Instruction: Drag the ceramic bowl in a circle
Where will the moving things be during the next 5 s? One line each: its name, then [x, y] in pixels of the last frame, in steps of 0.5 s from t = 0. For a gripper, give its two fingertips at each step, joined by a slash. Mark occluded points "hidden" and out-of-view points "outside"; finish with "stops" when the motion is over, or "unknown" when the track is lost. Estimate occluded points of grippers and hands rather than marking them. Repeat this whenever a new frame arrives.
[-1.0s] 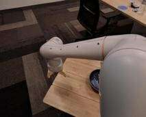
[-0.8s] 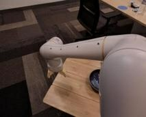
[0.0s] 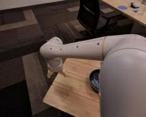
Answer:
robot's right gripper: [51, 76]/[65, 75] [51, 76]/[65, 75] [51, 76]/[65, 75] [51, 76]/[65, 75] [51, 76]/[65, 75] [51, 76]/[65, 75] [51, 76]/[65, 75] [56, 76]/[70, 75] [69, 78]/[83, 77] [72, 78]/[86, 77] [75, 76]/[88, 76]

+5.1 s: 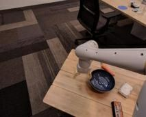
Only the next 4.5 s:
robot's right gripper: [76, 76]/[90, 76] [77, 76]/[90, 76] [77, 76]/[91, 77] [80, 67]/[93, 67] [87, 62]/[100, 62] [99, 63]/[112, 64] [103, 73]/[118, 75] [99, 86]/[116, 87] [75, 86]/[89, 83] [76, 70]/[88, 66]

